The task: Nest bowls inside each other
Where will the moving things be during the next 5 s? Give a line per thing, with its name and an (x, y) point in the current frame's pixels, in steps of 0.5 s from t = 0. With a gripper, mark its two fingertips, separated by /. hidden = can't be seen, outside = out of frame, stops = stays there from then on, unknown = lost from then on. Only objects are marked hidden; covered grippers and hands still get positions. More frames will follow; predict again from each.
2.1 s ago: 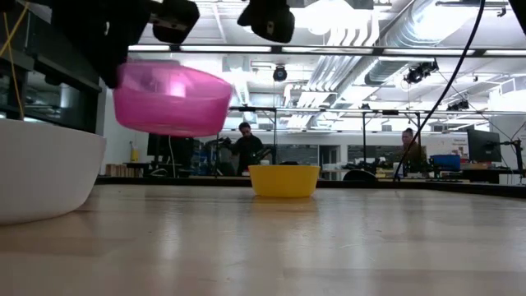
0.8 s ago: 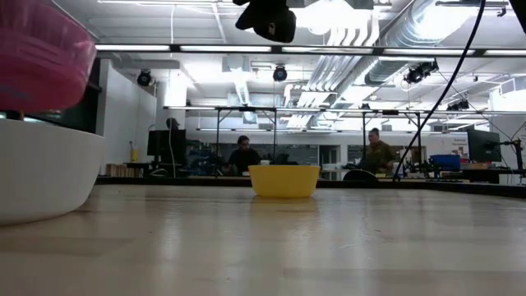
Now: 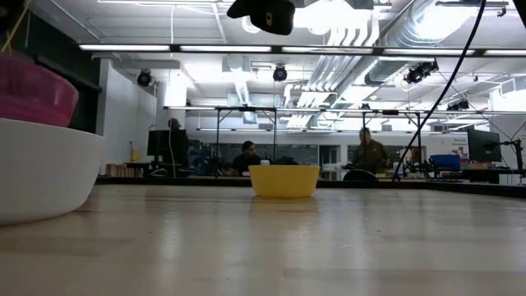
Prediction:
pink translucent bowl: (23, 103) (17, 147) (15, 155) stops
robot's left gripper: outside outside outside outside outside (22, 31)/(10, 30) (97, 78)/(92, 77) (142, 90)/(140, 90) (150, 95)/(148, 95) (151, 99)/(149, 99) (149, 100)/(147, 100)
robot's right gripper: outside/(232, 15) outside/(226, 4) outside outside/(223, 1) (226, 10)/(232, 28) (253, 94)/(261, 101) (285, 117)/(292, 120) (300, 124)/(307, 127) (309, 146)/(316, 148) (305, 155)/(314, 158) (304, 155)/(315, 158)

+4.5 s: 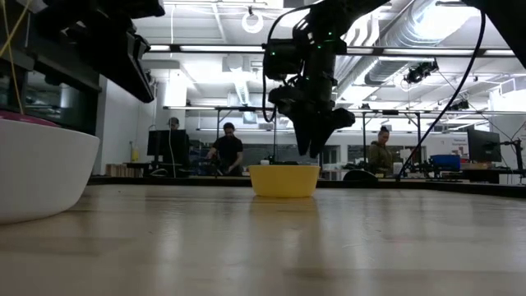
yellow bowl: (284, 181) (282, 181) (281, 181) (278, 181) (272, 181) (267, 181) (265, 181) (264, 181) (268, 178) (261, 173) (252, 152)
robot's left gripper: (151, 99)/(149, 99) (149, 100)/(147, 100) (149, 100)/(147, 100) (149, 100)/(147, 100) (149, 100)/(147, 100) (149, 100)/(147, 100) (150, 99)/(148, 99) (150, 99)/(148, 99) (150, 99)/(148, 99) (144, 92)/(140, 92) (145, 89)/(140, 90)
robot's right gripper: (305, 155)/(314, 158) (304, 155)/(315, 158) (309, 168)/(320, 170) (305, 168)/(314, 170) (303, 166)/(309, 168) (293, 164)/(300, 167) (290, 177)/(298, 180) (290, 177)/(296, 179) (292, 177)/(292, 177) (286, 175)/(286, 175) (258, 145)/(258, 145)

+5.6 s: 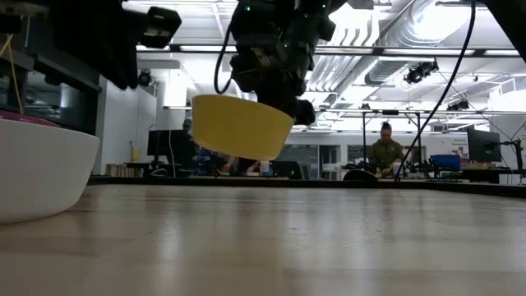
yellow bowl: (241, 127) (233, 118) (229, 112) (226, 107) (225, 105) (224, 103) (225, 104) (229, 106) (232, 108) (247, 124) (246, 120)
robot's left gripper: (132, 85)/(124, 85) (146, 67)/(138, 67) (159, 72)/(152, 73) (164, 69)/(157, 70) (170, 69)/(163, 70) (173, 70)/(153, 72) (180, 49)/(155, 51) (172, 65)/(144, 69) (172, 62)/(142, 63) (192, 75)/(166, 79) (199, 88)/(173, 91)
robot's right gripper: (261, 140)/(261, 140) (254, 135)/(254, 135) (248, 129)/(248, 129) (246, 127)/(246, 127) (246, 127)/(246, 127) (246, 127)/(246, 127) (248, 128)/(248, 128) (248, 127)/(248, 127) (252, 129)/(252, 129) (268, 138)/(268, 138) (267, 136)/(267, 137)

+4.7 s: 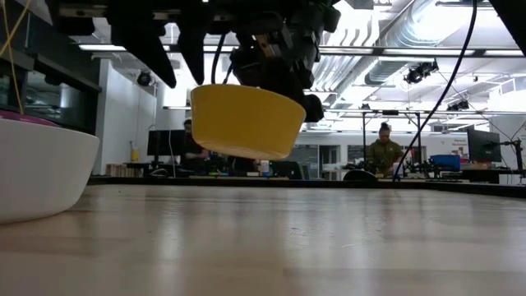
yellow bowl: (247, 122) (246, 119) (246, 118) (246, 116) (245, 115) (248, 93) (246, 87) (239, 88) (233, 90) (230, 90) (229, 92)
robot's left gripper: (198, 81)/(172, 85) (197, 96)/(170, 99) (196, 104)/(178, 106) (187, 105)/(186, 105) (190, 105)/(189, 105) (198, 83)/(198, 83) (196, 71)/(196, 71) (188, 74)/(188, 74) (182, 78)/(182, 78) (178, 79)/(178, 79) (171, 88)/(171, 88)
robot's right gripper: (268, 138)/(268, 138) (266, 136)/(266, 136) (267, 136)/(267, 136) (267, 136)/(267, 136) (258, 133)/(259, 134) (254, 131)/(255, 132) (251, 129)/(253, 132) (248, 127)/(255, 136) (246, 121)/(252, 132) (244, 119)/(250, 130) (245, 115)/(251, 127)

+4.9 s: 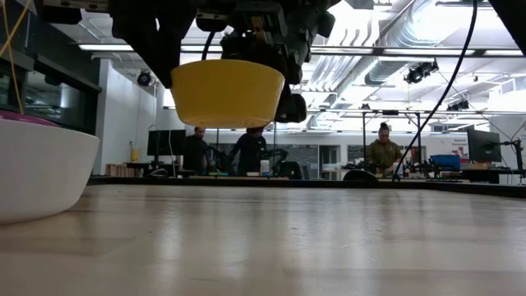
yellow bowl: (228, 94) (233, 86) (223, 96) (212, 103) (199, 108) (187, 113) (161, 111) (127, 93) (99, 39) (41, 61) (14, 85)
large white bowl: (32, 170) (32, 170) (32, 170) (32, 170) (32, 170) (32, 170) (32, 170) (18, 170) stops
robot's left gripper: (171, 88)/(171, 88) (171, 88)/(171, 88) (167, 88)/(167, 88) (164, 89)/(164, 89) (163, 87)/(163, 87) (144, 86)/(144, 86) (96, 89)/(96, 89) (50, 73)/(49, 73) (14, 7)/(14, 7) outside outside
robot's right gripper: (245, 116)/(251, 128) (254, 104)/(259, 118) (244, 102)/(249, 114) (242, 99)/(249, 115) (250, 95)/(256, 111) (252, 99)/(258, 112) (246, 100)/(253, 113) (239, 101)/(246, 113) (236, 100)/(244, 112) (233, 98)/(241, 110) (226, 92)/(235, 105)

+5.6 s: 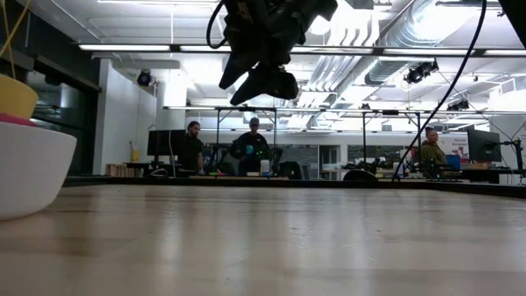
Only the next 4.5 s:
yellow bowl: (7, 117) (5, 135) (8, 144) stops
robot's left gripper: outside outside outside outside outside (90, 16)/(79, 15) (129, 54)/(123, 54) (136, 67)/(130, 67) (138, 86)/(131, 85) (139, 100)/(133, 99)
robot's right gripper: (224, 88)/(233, 103) (218, 84)/(227, 99) (218, 83)/(227, 98) (216, 84)/(226, 98) (216, 87)/(225, 100) (220, 50)/(226, 65) (247, 21)/(250, 36) (261, 25)/(262, 39) (260, 18)/(261, 34) outside/(251, 1)

